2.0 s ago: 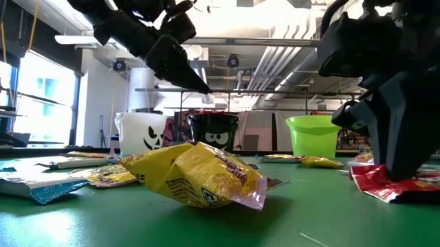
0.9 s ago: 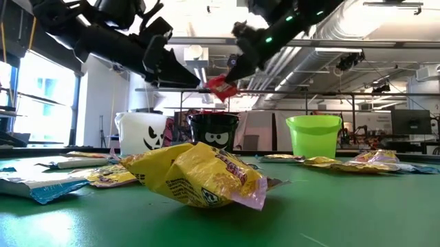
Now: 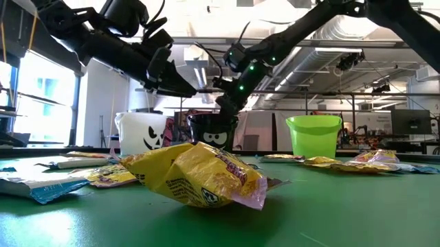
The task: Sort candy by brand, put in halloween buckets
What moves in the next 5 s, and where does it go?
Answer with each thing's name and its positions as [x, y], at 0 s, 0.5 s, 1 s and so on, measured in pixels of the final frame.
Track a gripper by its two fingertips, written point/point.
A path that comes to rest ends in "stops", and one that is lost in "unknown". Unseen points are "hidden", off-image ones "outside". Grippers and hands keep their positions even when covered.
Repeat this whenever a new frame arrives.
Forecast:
black halloween bucket: [213, 134] [214, 134] [214, 134] [217, 134] [221, 134] stops
robot's left gripper: [193, 95]/[196, 93] [192, 96]/[196, 93] [191, 99]/[195, 97] [190, 100]/[194, 98] [189, 101]/[193, 100] [189, 103]/[192, 101] [189, 104]/[192, 102] [188, 104]/[191, 103] [188, 103]/[191, 101] [173, 86]/[173, 83] [132, 98]/[128, 95]
robot's right gripper: [216, 123]/[217, 123] [216, 112]/[220, 110] [221, 114]/[221, 114] [228, 120]/[228, 120] [222, 99]/[222, 99] [211, 103]/[211, 103] [220, 114]/[220, 114] [221, 118]/[221, 118] [216, 99]/[216, 99] [218, 104]/[218, 104] [262, 87]/[262, 87]

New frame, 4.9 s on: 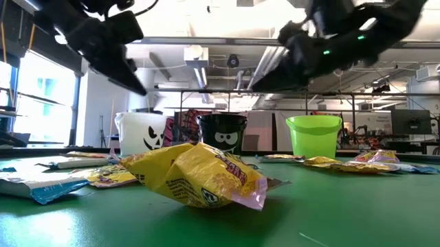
yellow candy packet: [85, 155] [85, 155] [85, 155] [87, 154] [87, 154] [88, 154] [90, 154] [118, 139] [170, 113] [196, 98] [204, 92]
robot's left gripper: [144, 94]/[141, 91] [87, 136]/[84, 138] [85, 151]/[79, 160] [90, 152]/[89, 152] [100, 140]/[98, 143] [93, 149]/[84, 160] [87, 159]/[82, 163] [121, 134]/[121, 134] [175, 97]/[175, 97] [200, 82]/[200, 82] [207, 74]/[207, 74]
robot's right gripper: [252, 90]/[252, 90] [276, 89]/[276, 89] [278, 93]/[278, 93] [278, 93]/[278, 93] [280, 97]/[280, 98] [280, 96]/[281, 99] [280, 96]/[281, 99] [280, 96]/[280, 99] [269, 79]/[269, 84] [234, 70]/[234, 74] [216, 76]/[215, 78]

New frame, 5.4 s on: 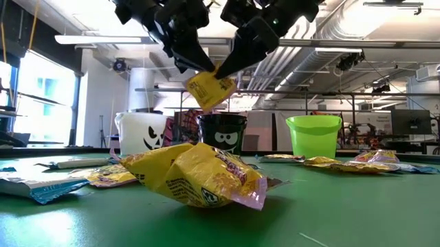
yellow candy packet: [210, 88] [245, 85] [295, 89] [309, 110] hidden hidden hidden hidden hidden hidden hidden
robot's left gripper: [213, 73]/[213, 71] [211, 88]/[212, 84] [211, 93]/[213, 89] [199, 92]/[201, 88] [193, 98]/[195, 94] [192, 99]/[194, 95] [192, 99]/[194, 95] [192, 99]/[194, 95] [191, 100]/[193, 97] [188, 104]/[190, 101] [184, 112]/[186, 110]
robot's right gripper: [217, 77]/[217, 77] [246, 72]/[246, 72] [292, 81]/[292, 81] [306, 110]/[306, 110] [311, 126]/[311, 125] [300, 115]/[303, 110] [291, 87]/[292, 91] [284, 129]/[288, 131] [292, 143]/[294, 140] [299, 146]/[296, 138] [304, 145]/[298, 138]

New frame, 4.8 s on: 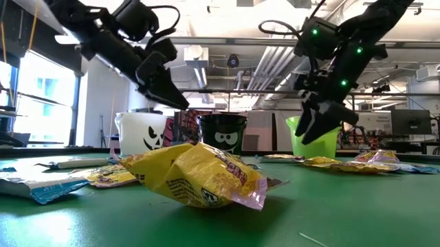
yellow candy packet: [283, 157] [283, 157] [283, 157] [282, 155] [280, 148] [290, 120] [306, 96] [327, 98] [331, 103] [322, 109] hidden
robot's right gripper: [303, 144]/[297, 137] [306, 145]/[297, 136] [304, 162]/[294, 151] [298, 161]/[297, 160] [288, 138]/[288, 138] [293, 101]/[293, 101] [316, 78]/[316, 78] [333, 75]/[333, 75] [324, 87]/[324, 87] [315, 91]/[315, 91] [309, 114]/[309, 114]

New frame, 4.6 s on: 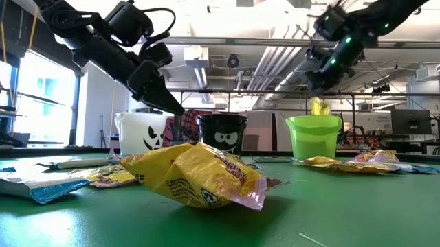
yellow candy packet: [375, 158] [375, 158] [375, 158] [375, 158] [375, 158] [375, 158] [375, 158] [375, 158] [375, 157] [364, 157] [364, 157]
robot's right gripper: [311, 97]/[311, 97] [309, 115]/[309, 115] [303, 108]/[310, 106] [297, 83]/[298, 83] [292, 94]/[292, 94] [294, 95]/[294, 95] [318, 119]/[318, 120] [351, 146]/[361, 146] [364, 157]/[375, 156] [350, 149]/[352, 149] [336, 129]/[337, 129]

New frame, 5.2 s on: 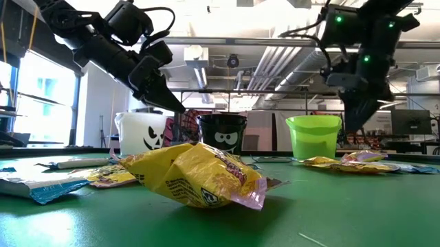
yellow candy packet: [364, 157] [360, 157] [350, 158] [334, 131] [319, 105] [309, 89] hidden hidden hidden hidden hidden
robot's left gripper: [184, 111]/[185, 111] [184, 111]/[185, 111] [184, 111]/[184, 111] [184, 111]/[184, 111] [184, 111]/[184, 111] [184, 111]/[185, 111] [184, 112]/[184, 111] [182, 114]/[183, 113] [183, 114]/[182, 113] [167, 115]/[157, 113] [164, 146]/[154, 150]
robot's right gripper: [348, 133]/[352, 133] [364, 153]/[380, 154] [354, 161]/[360, 162] [329, 134]/[329, 134] [308, 90]/[308, 90] [317, 99]/[317, 99] [319, 119]/[323, 118] [297, 104]/[302, 104] [273, 103]/[273, 106] [271, 98]/[270, 101] [270, 97]/[270, 100]

